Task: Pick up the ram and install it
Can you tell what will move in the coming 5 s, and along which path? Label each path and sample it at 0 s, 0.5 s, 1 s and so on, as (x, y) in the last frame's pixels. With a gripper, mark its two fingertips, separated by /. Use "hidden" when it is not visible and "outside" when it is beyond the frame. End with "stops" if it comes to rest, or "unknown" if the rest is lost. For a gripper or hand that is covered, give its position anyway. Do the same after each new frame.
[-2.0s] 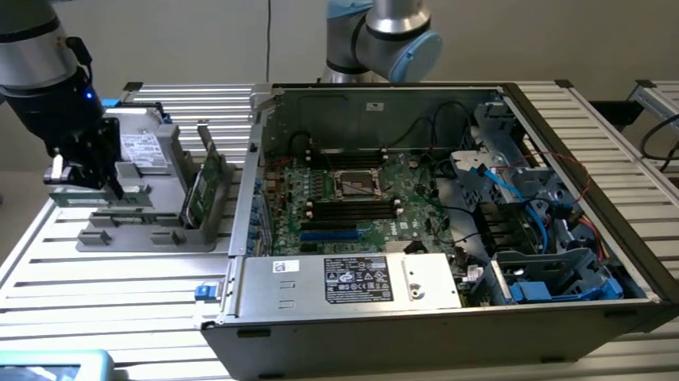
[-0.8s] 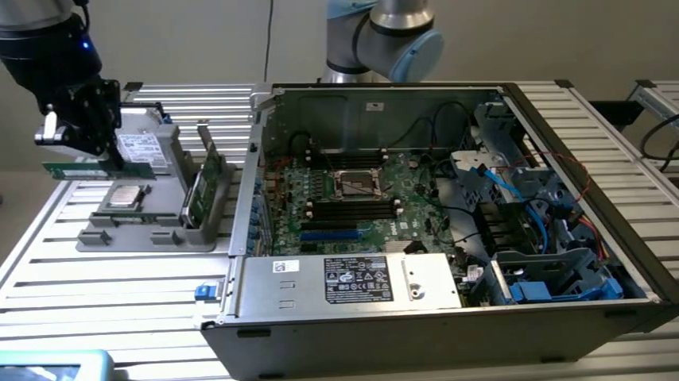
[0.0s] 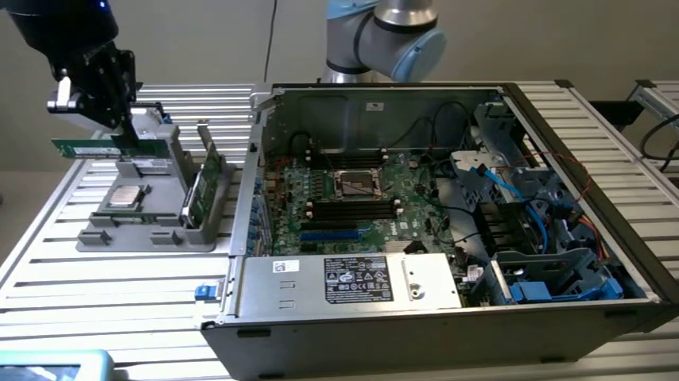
green RAM stick: (111, 148) (121, 133) (133, 119) (151, 111) (169, 103) (187, 96) (207, 90) (229, 89) (250, 89) (272, 88) (290, 87)
gripper: (130, 146)/(129, 147) (140, 131)/(139, 132) (153, 117)/(152, 118) (169, 104)/(168, 105) (187, 96)/(187, 97) (208, 91)/(207, 92) (228, 88)/(228, 89) (250, 87)/(250, 88) (271, 87)/(271, 88) (292, 86)/(292, 87) (313, 85)/(313, 86)

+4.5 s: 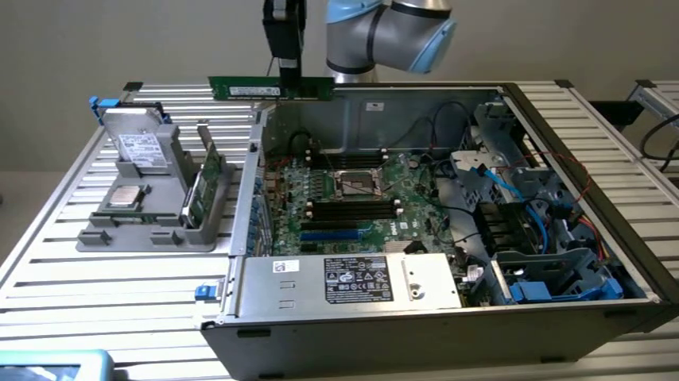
green RAM stick: (272, 88) (290, 87) (308, 86) (326, 86) (344, 85) (351, 84) (352, 83) (353, 83) (353, 82) (353, 85) (353, 91)
gripper: (292, 86)/(292, 87) (313, 85)/(313, 86) (334, 85)/(334, 86) (354, 84)/(354, 85) (367, 83)/(367, 84) (372, 80)/(372, 81) (373, 76)/(373, 77) (371, 74)/(371, 75) (370, 76)/(371, 77) (370, 82)/(370, 83) (369, 88)/(369, 88)

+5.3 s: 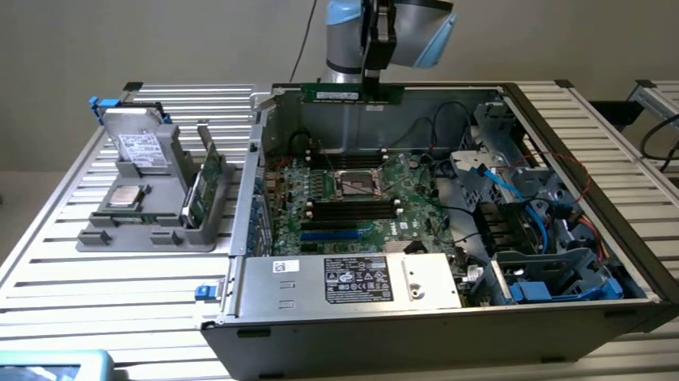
green RAM stick: (352, 94) (352, 99) (352, 102) (352, 104) (352, 106) (351, 108) (351, 110) (352, 113) (355, 116) (356, 120) (356, 125)
gripper: (368, 91)/(369, 92) (368, 96)/(368, 97) (367, 101)/(367, 102) (366, 104)/(367, 105) (366, 105)/(366, 106) (366, 106)/(366, 107) (366, 107)/(366, 108) (367, 110)/(367, 111) (371, 114)/(371, 114) (372, 118)/(372, 119) (372, 122)/(372, 123)

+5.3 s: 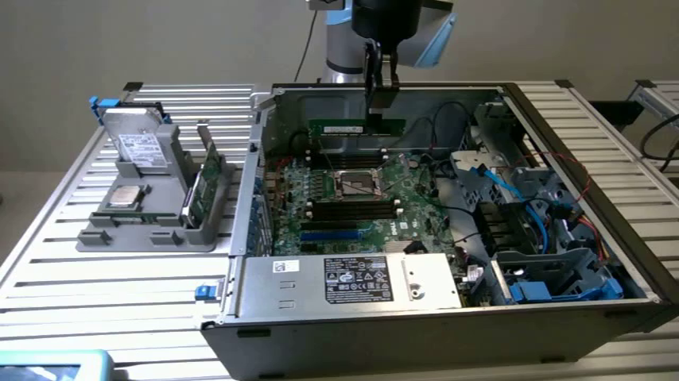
green RAM stick: (358, 127) (358, 131) (359, 134) (359, 138) (358, 142) (358, 146) (358, 147) (358, 148) (358, 151) (358, 154) (358, 158)
gripper: (372, 125)/(372, 126) (373, 128)/(374, 129) (374, 131)/(374, 132) (374, 134)/(375, 135) (374, 139)/(374, 140) (374, 143)/(374, 144) (373, 144)/(374, 144) (373, 145)/(374, 145) (373, 146)/(373, 147) (373, 149)/(373, 150) (372, 155)/(372, 156)

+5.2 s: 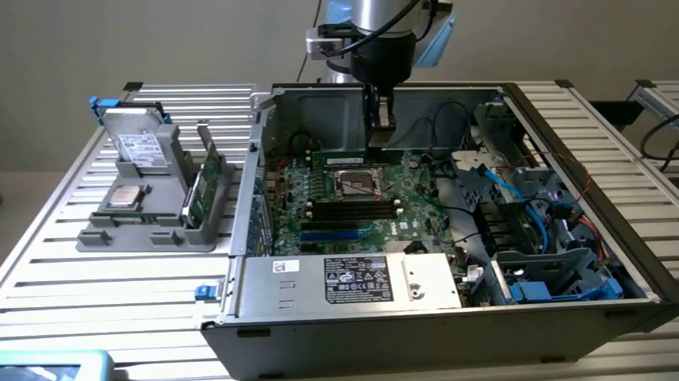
green RAM stick: (358, 159) (358, 161) (358, 164) (358, 167) (358, 171) (358, 176) (357, 179) (357, 182) (357, 184) stops
gripper: (372, 156)/(372, 157) (372, 158)/(372, 158) (372, 160)/(372, 161) (372, 165)/(373, 166) (372, 169)/(372, 170) (372, 173)/(372, 174) (371, 177)/(371, 178) (371, 180)/(371, 181) (370, 182)/(371, 183) stops

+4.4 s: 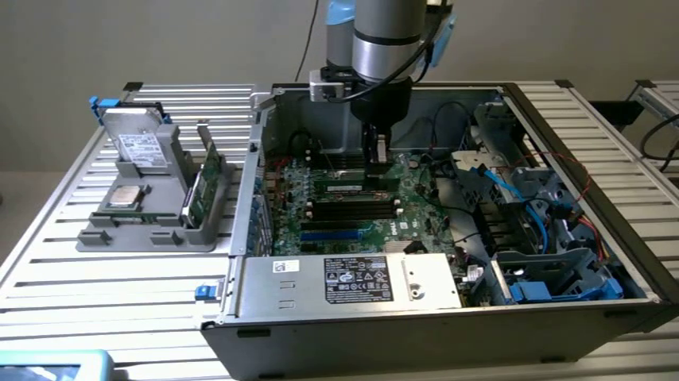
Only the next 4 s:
green RAM stick: (356, 186) (356, 188) (356, 190) (356, 193) (356, 195) stops
gripper: (370, 183)/(370, 184) (370, 185)/(370, 186) (370, 187)/(370, 188) (370, 190)/(371, 191) (370, 192)/(370, 193) (370, 194)/(370, 195) stops

